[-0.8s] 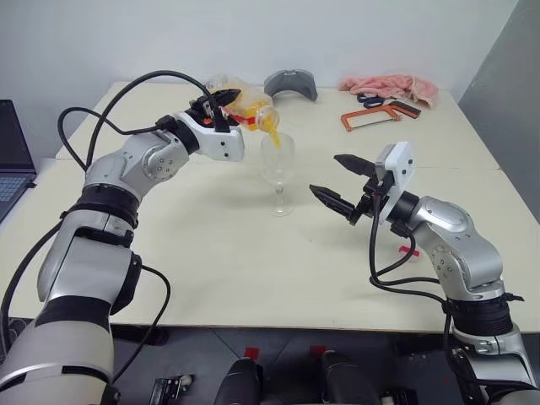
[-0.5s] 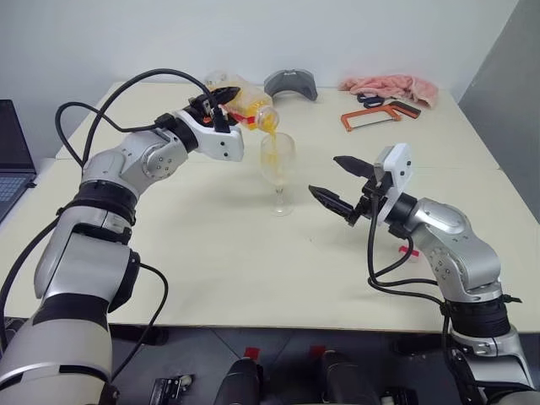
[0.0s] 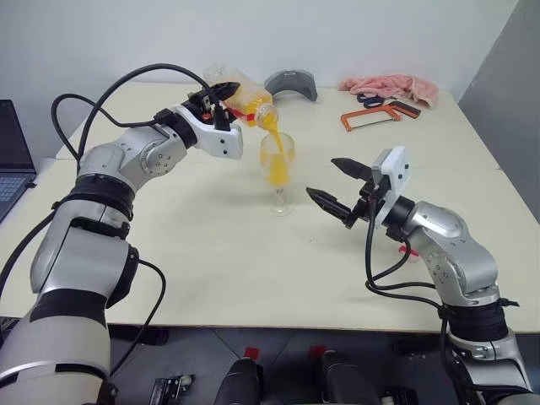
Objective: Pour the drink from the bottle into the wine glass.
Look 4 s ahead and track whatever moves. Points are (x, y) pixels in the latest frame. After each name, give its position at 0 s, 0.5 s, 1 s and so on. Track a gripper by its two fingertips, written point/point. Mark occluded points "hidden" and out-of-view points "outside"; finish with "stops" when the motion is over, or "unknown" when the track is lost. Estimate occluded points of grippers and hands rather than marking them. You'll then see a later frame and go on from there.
clear plastic juice bottle: (238, 94) (237, 90) (238, 88) (236, 87) (236, 87) (219, 94) (189, 139) (186, 155) (191, 162)
left gripper: (240, 84)/(235, 114) (240, 79)/(234, 110) (241, 78)/(234, 108) (238, 76)/(232, 107) (237, 75)/(229, 104) (230, 99)/(200, 95) (201, 143)/(168, 140) (198, 165)/(165, 162) (204, 181)/(168, 175)
right gripper: (305, 188)/(330, 160) (300, 192)/(325, 164) (298, 191)/(323, 164) (297, 191)/(322, 164) (296, 193)/(320, 165) (289, 197)/(314, 165) (274, 208)/(298, 175) (272, 213)/(296, 181) (275, 216)/(298, 185)

